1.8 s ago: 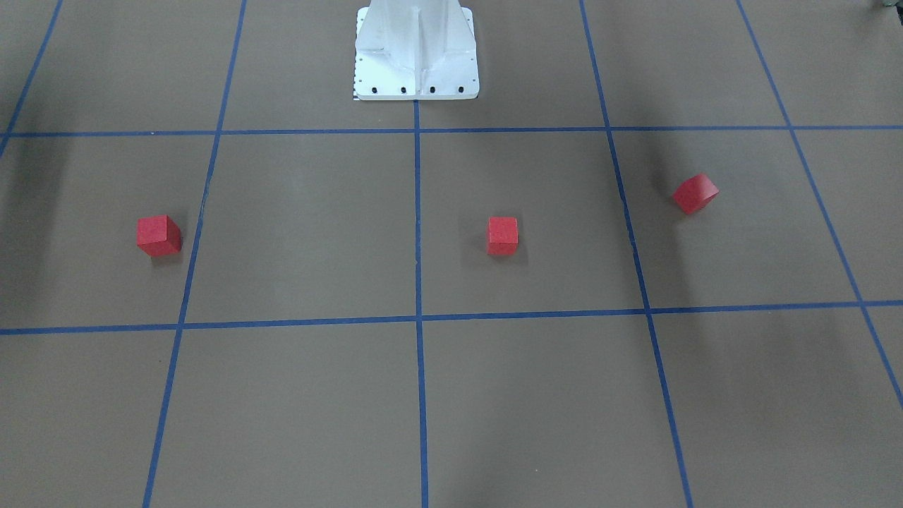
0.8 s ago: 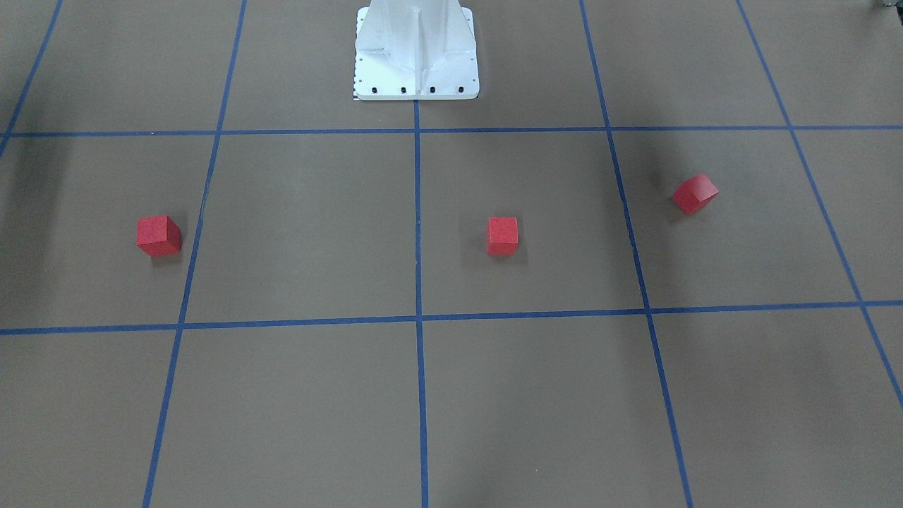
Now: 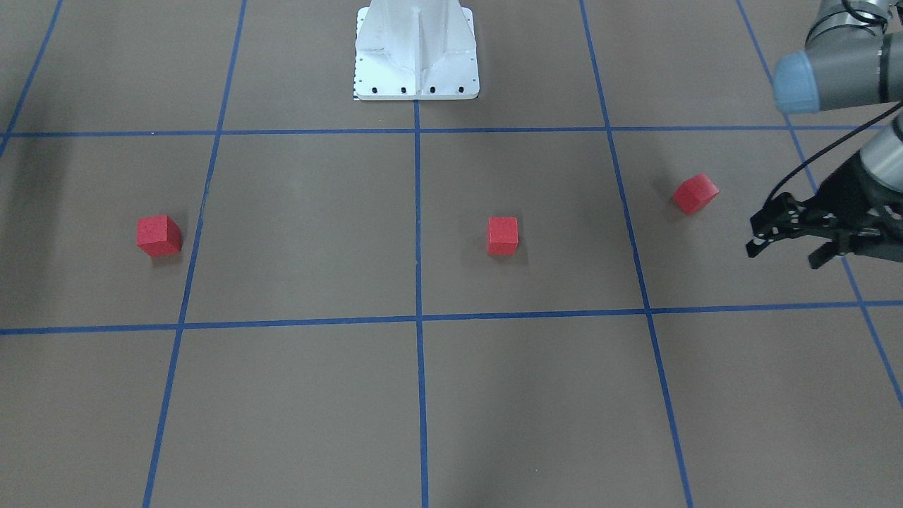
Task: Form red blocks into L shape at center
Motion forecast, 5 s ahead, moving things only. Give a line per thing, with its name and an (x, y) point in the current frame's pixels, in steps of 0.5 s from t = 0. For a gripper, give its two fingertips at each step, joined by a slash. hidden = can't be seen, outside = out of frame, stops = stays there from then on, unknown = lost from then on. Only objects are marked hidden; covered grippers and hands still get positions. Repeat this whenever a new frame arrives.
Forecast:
red block: (502, 236) (502, 236) (502, 236) (502, 236) (492, 239) (470, 247) (449, 255) (435, 263) (429, 270) (423, 278) (421, 279)
robot's left gripper: (815, 265)/(756, 253) (632, 249)/(578, 245) (549, 230)/(500, 227) (528, 237)/(480, 236) (524, 239)/(479, 238) (504, 234)/(477, 235) (468, 244)/(440, 246) (444, 268)/(416, 271) (438, 281)/(409, 284) (435, 279)/(407, 282) (446, 276)/(396, 278)

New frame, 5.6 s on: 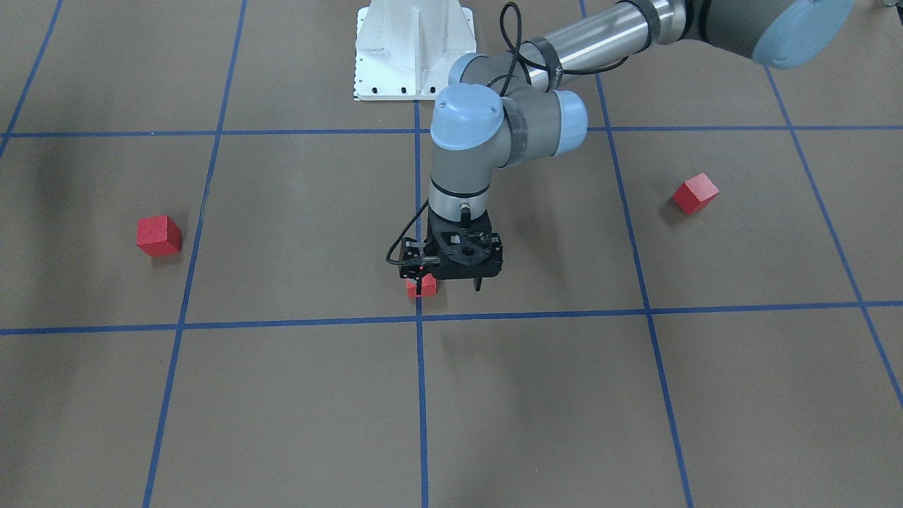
red block: (158, 236) (158, 236) (158, 236) (158, 236) (158, 236) (165, 231) (220, 209) (306, 196) (390, 205) (423, 216) (421, 229)
robot's left gripper: (474, 287)/(421, 289) (596, 283)/(541, 283) (668, 288)/(612, 287) (680, 291)/(623, 289) (682, 291)/(625, 290) (683, 290)/(627, 288) (699, 284)/(644, 281) (755, 278)/(699, 273) (795, 279)/(737, 273) stops
robot's right gripper: outside (91, 247)/(29, 262) (145, 236)/(90, 254) (172, 223)/(121, 241) (182, 222)/(132, 239) (178, 226)/(147, 237) (218, 201)/(188, 211) (339, 167)/(310, 174) (431, 192)/(403, 196) (434, 219)/(406, 221) (431, 235)/(403, 237)

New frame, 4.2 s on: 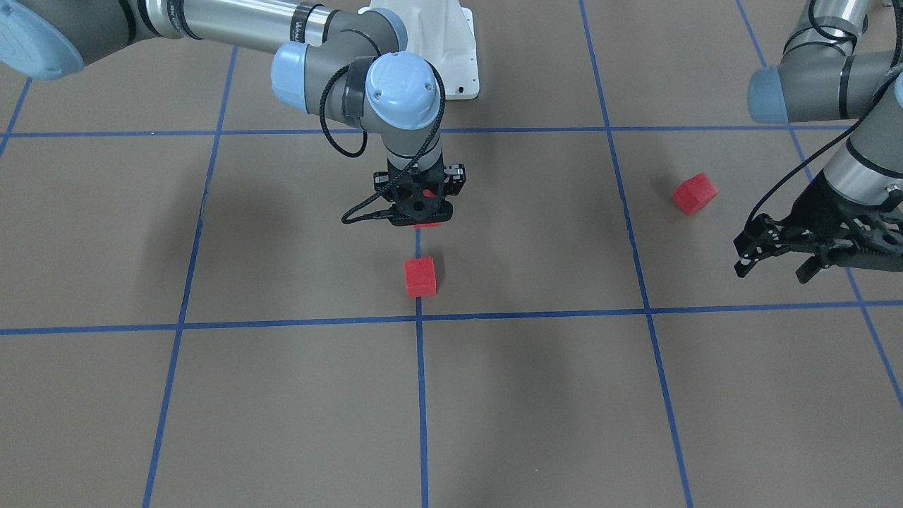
red block: (425, 209) (423, 221) (421, 234) (419, 244) (418, 249) (418, 255) stops
robot's left gripper: (796, 279)/(738, 273) (796, 281)/(738, 275) (796, 283)/(739, 277) (796, 283)/(739, 278) (796, 284)/(739, 279) (796, 284)/(739, 279) (796, 283)/(739, 278) (795, 250)/(745, 253) (747, 215)/(705, 225) (731, 198)/(691, 210) (731, 191)/(691, 203)
robot's right gripper: (438, 204)/(410, 207) (432, 228)/(404, 230) (430, 239)/(403, 241) (431, 250)/(403, 252) (431, 252)/(404, 254) (435, 253)/(399, 256) (445, 251)/(396, 255) (415, 268)/(362, 272) (339, 281)/(281, 289) (297, 290)/(237, 300) (292, 290)/(233, 301)

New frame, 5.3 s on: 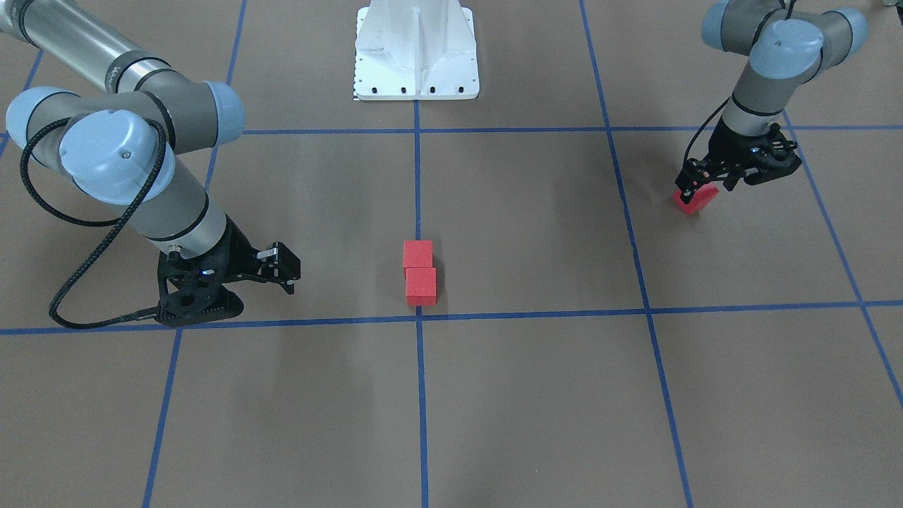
red block: (694, 193) (695, 188) (695, 183) (695, 178) (635, 225) (578, 267) (535, 286) (504, 287) (473, 288) (461, 287) (453, 286)
robot's left gripper: (725, 190)/(685, 201) (720, 190)/(682, 201) (704, 186)/(681, 192) (701, 178)/(677, 186) (641, 216)/(620, 233) (578, 259)/(567, 284) (515, 286)/(508, 314) (486, 286)/(482, 314) (470, 278)/(466, 305) (461, 273)/(457, 300) (453, 271)/(449, 298)
robot's right gripper: (290, 290)/(231, 300) (289, 290)/(230, 300) (289, 289)/(230, 299) (288, 284)/(229, 295) (257, 282)/(197, 296) (226, 279)/(165, 297) (219, 268)/(159, 288) stops

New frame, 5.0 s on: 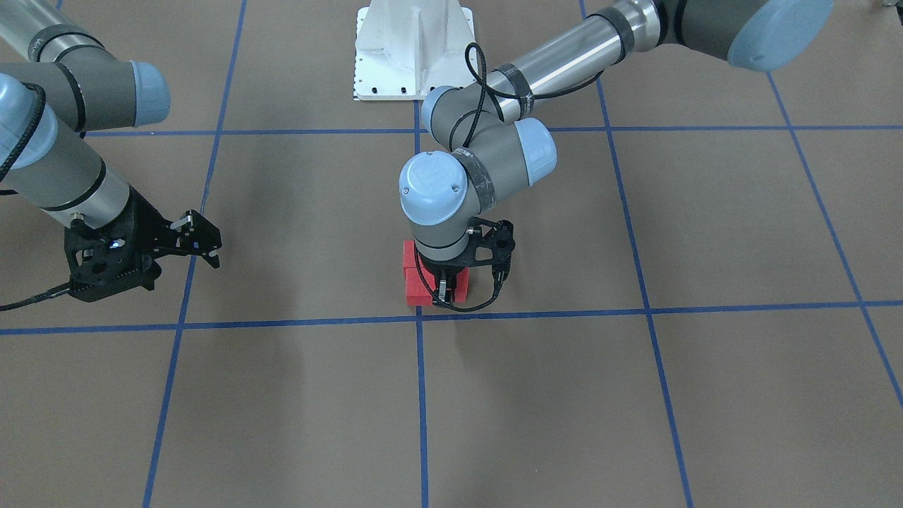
robot's left gripper: (453, 271)/(449, 298) (451, 270)/(447, 296) (450, 271)/(446, 298) (451, 274)/(447, 300) (449, 274)/(444, 301) (449, 265)/(442, 307) (459, 270)/(451, 317) (516, 272)/(501, 319) (614, 285)/(577, 320) (746, 298)/(692, 310) outside/(861, 280)
robot's right gripper: (216, 265)/(156, 285) (216, 265)/(156, 285) (216, 265)/(156, 286) (216, 266)/(156, 286) (216, 266)/(156, 286) (215, 267)/(154, 288) (211, 270)/(150, 290) (214, 270)/(153, 290) (161, 291)/(95, 306) (24, 333)/outside outside

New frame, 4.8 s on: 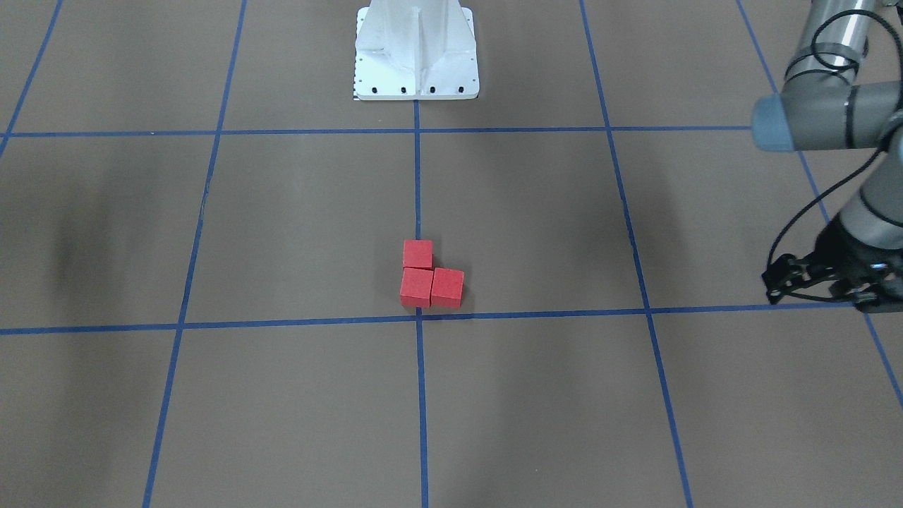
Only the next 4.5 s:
robot's left gripper: (839, 296)/(779, 298) outside outside outside outside outside stops

